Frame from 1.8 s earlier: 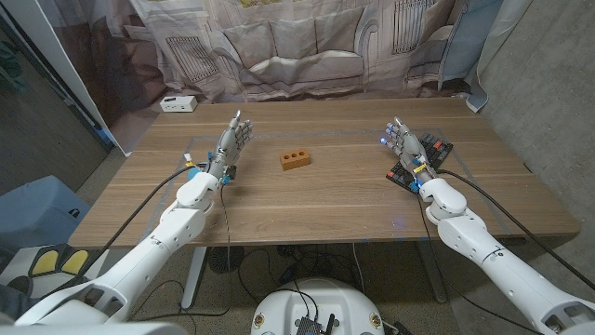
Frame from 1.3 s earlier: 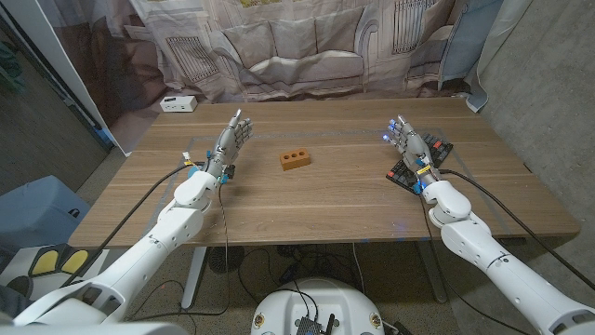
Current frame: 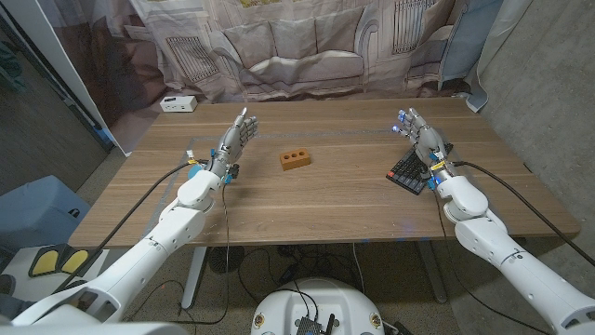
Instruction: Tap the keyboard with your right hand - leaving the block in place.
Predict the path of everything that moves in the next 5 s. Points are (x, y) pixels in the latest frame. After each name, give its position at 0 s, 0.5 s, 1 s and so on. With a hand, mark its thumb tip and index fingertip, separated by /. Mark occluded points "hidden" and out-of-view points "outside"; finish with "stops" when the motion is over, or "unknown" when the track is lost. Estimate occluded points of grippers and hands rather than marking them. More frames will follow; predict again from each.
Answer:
right robot hand: (410, 109)/(401, 113) (418, 108)/(411, 110) (422, 108)/(419, 109) (426, 108)/(427, 109) (430, 110)/(433, 108) (430, 113)/(442, 108) (432, 114)/(448, 107) (431, 114)/(447, 108) (429, 115)/(446, 109) (429, 115)/(443, 112) (430, 118)/(443, 115)

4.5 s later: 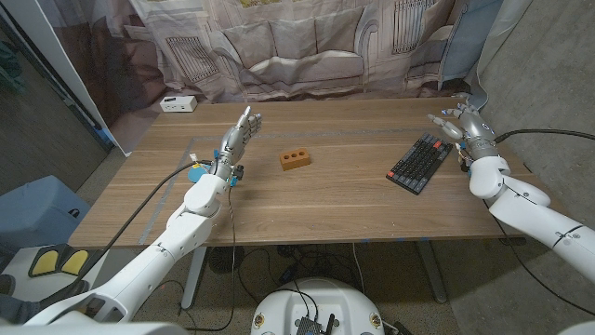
right robot hand: (429, 115)/(443, 112) (430, 118)/(443, 115) (430, 118)/(446, 119) (428, 116)/(445, 122) (427, 117)/(439, 127) (426, 121)/(436, 134) (426, 124)/(435, 138) (426, 126)/(436, 140) stops

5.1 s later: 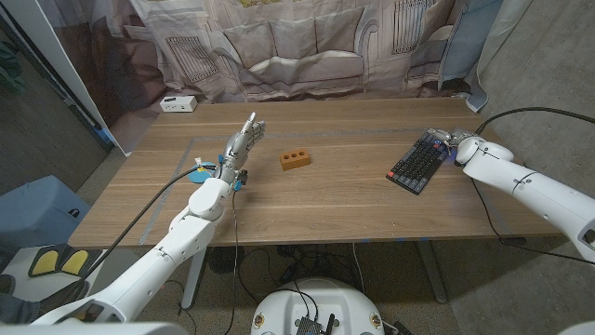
right robot hand: (428, 130)/(437, 144) (428, 131)/(437, 145) (428, 131)/(437, 145) (428, 131)/(437, 145) (427, 131)/(437, 145) (428, 130)/(437, 145) (429, 128)/(439, 141) (428, 127)/(442, 135) (428, 127)/(446, 124) (426, 124)/(446, 118) (423, 121)/(442, 116)

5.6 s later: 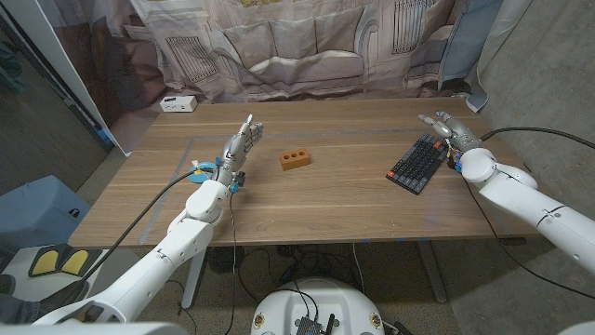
right robot hand: (419, 116)/(437, 114) (416, 113)/(433, 111) (415, 111)/(429, 110) (414, 109)/(422, 110) (410, 107)/(416, 111) (406, 105)/(409, 112) (401, 107)/(400, 113) (396, 109)/(391, 114) (391, 112)/(382, 115) stops

